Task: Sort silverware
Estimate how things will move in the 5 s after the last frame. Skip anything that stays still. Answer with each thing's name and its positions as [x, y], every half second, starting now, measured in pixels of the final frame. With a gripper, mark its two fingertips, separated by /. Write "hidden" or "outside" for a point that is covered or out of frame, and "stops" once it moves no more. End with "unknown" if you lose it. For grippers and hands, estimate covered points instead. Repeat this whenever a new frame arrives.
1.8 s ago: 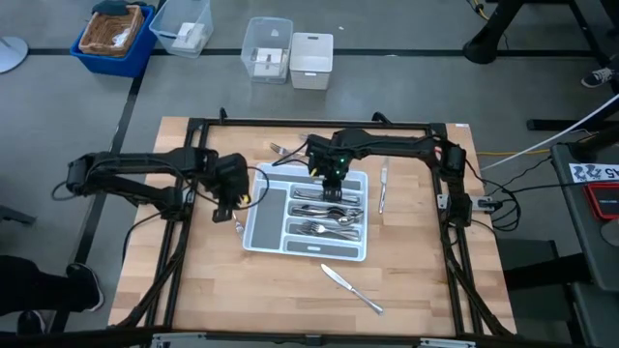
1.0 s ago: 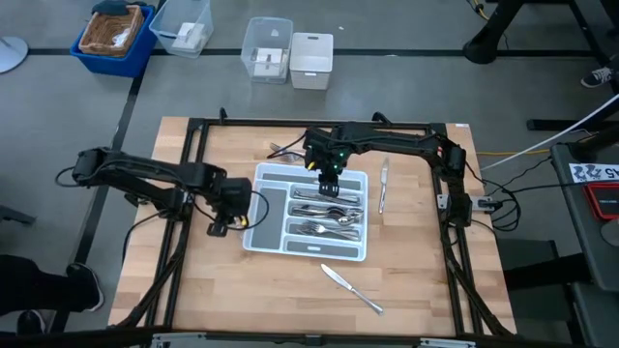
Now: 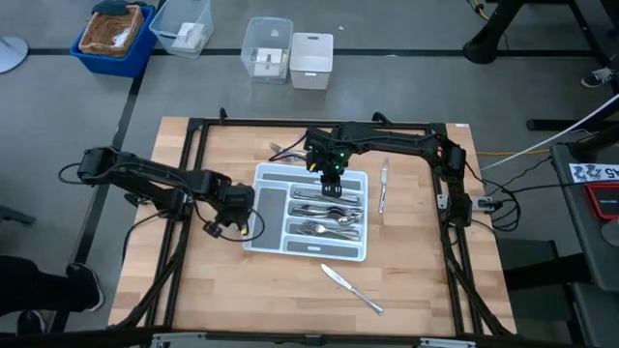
silver fork: [233, 213] [233, 213] [233, 213] [233, 213] [233, 213] [233, 213] [230, 211] [226, 209] [221, 207] [221, 207] [225, 210]
robot's left gripper: [239, 216]/[236, 221] [239, 219]/[235, 223] [242, 220]/[238, 224] [239, 223]/[235, 227] [236, 225]/[236, 225] [241, 221]/[240, 221] [241, 215]/[241, 215] [243, 210]/[243, 210] [235, 209]/[235, 210] [227, 211]/[225, 214] [226, 213]/[222, 218]
robot's right gripper: [325, 187]/[326, 181] [326, 187]/[327, 181] [326, 187]/[327, 181] [326, 187]/[327, 181] [326, 187]/[327, 181] [335, 187]/[335, 181] [334, 177]/[333, 171] stops

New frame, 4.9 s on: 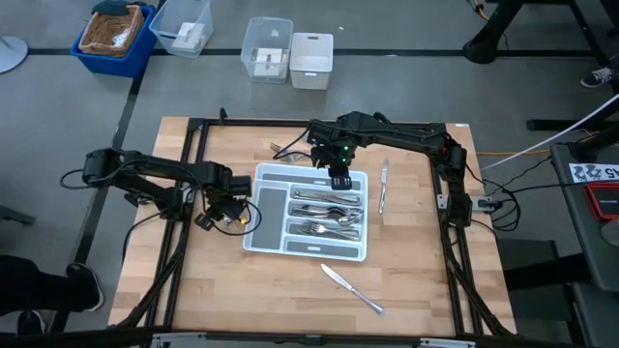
silver fork: [223, 210] [230, 212] [230, 213] [228, 213] [231, 197] [233, 182] [229, 162] [233, 142] [271, 121] [294, 112] [298, 118]
robot's left gripper: [227, 213]/[222, 217] [228, 216]/[224, 220] [229, 219]/[226, 221] [228, 218]/[228, 218] [228, 210]/[228, 210] [227, 196]/[227, 196] [228, 180]/[228, 180] [245, 148]/[245, 148] [272, 118]/[272, 118] [291, 107]/[291, 107] [295, 115]/[295, 115]
robot's right gripper: [334, 178]/[333, 171] [334, 178]/[333, 171] [334, 178]/[333, 171] [334, 177]/[333, 170] [335, 177]/[334, 170] [339, 173]/[338, 167] [344, 164]/[344, 157] [359, 135]/[360, 128] [343, 115]/[341, 109] [319, 114]/[317, 107] [309, 120]/[309, 112]

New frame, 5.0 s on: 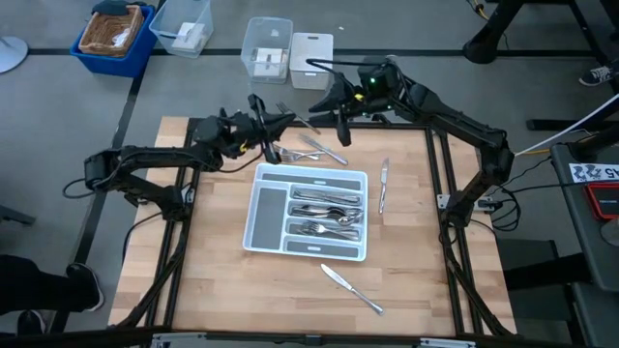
silver fork: [298, 118] [299, 120] [299, 121] [306, 129] [327, 157] [324, 213] [325, 228] stops
robot's left gripper: [295, 115]/[295, 115] [296, 118]/[296, 118] [296, 119]/[296, 119] [299, 123]/[300, 123] [302, 151]/[304, 157] [297, 150]/[299, 156] [292, 148]/[295, 154] stops
robot's right gripper: [309, 120]/[309, 112] [306, 130]/[305, 122] [302, 132]/[302, 127] [307, 135]/[307, 134] [333, 168]/[333, 168] [333, 216]/[333, 216] [336, 227]/[336, 226] [341, 230]/[341, 229] [341, 228]/[341, 227] [341, 228]/[341, 225] [338, 223]/[338, 218]

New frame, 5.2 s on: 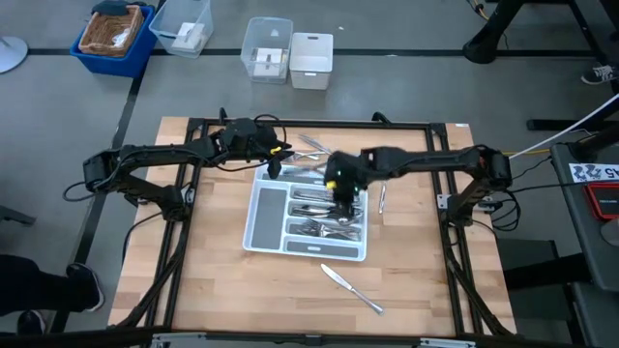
silver table knife: [324, 150] [324, 150] [324, 150] [324, 150] [324, 150] [324, 150] [321, 149] [315, 149] [317, 162] [321, 185] [320, 194]
robot's left gripper: [292, 147]/[294, 152] [285, 143]/[288, 148] [284, 144]/[288, 149] [285, 149]/[288, 153] [285, 149]/[288, 153] [285, 149]/[288, 153] [285, 149]/[288, 153] [285, 149]/[288, 153] [284, 144]/[287, 149] [280, 137]/[283, 142] [278, 140]/[281, 145]
robot's right gripper: [333, 204]/[334, 198] [328, 154]/[331, 149] [329, 152]/[332, 149] [331, 155]/[334, 151] [330, 156]/[333, 152] [331, 156]/[333, 155] [330, 159]/[332, 157] [322, 153]/[323, 151] [326, 168]/[327, 167] [334, 195]/[335, 193] [332, 192]/[332, 188]

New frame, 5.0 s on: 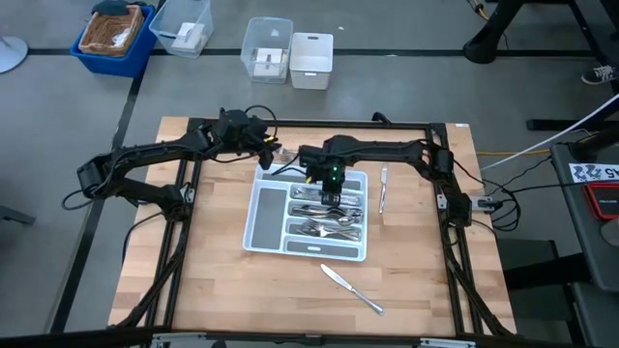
robot's left gripper: [278, 140]/[281, 145] [284, 136]/[287, 140] [305, 135]/[308, 140] [299, 154]/[301, 159] [296, 151]/[297, 156] [298, 153]/[300, 158] [300, 152]/[302, 157] [299, 159]/[300, 164] [298, 158]/[298, 159] [300, 149]/[300, 149] [314, 166]/[314, 166]
robot's right gripper: [332, 192]/[332, 188] [353, 191]/[354, 186] [365, 162]/[367, 158] [377, 140]/[378, 136] [383, 130]/[385, 126] [383, 129]/[385, 125] [382, 128]/[384, 124] [382, 128]/[384, 124] [382, 129]/[384, 125] [390, 135]/[393, 132] [396, 131]/[400, 128]

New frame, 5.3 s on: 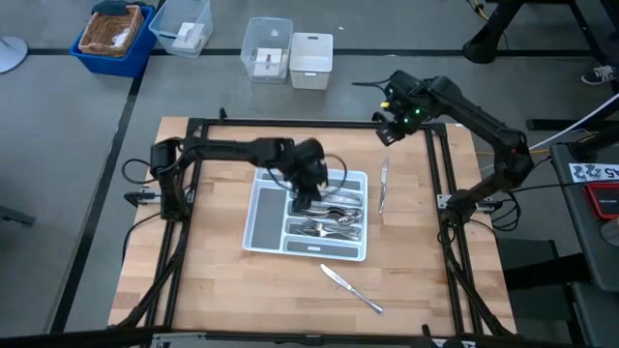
silver fork: [313, 191] [318, 221] [321, 230] [316, 228] stops
robot's left gripper: [320, 197]/[320, 198] [322, 224]/[322, 225] [322, 229]/[322, 230] [320, 226]/[320, 230] [307, 221]/[306, 228] [312, 217]/[312, 224] [301, 171]/[301, 179] [294, 155]/[294, 162] [292, 152]/[292, 159] stops
robot's right gripper: [393, 137]/[397, 135] [397, 163]/[402, 162] [390, 167]/[394, 166] [386, 171]/[390, 170] [387, 175]/[392, 175] [385, 176]/[389, 175] [379, 186]/[383, 185] [383, 186]/[388, 186] [383, 184]/[387, 185] [384, 191]/[389, 191] [385, 193]/[387, 192]

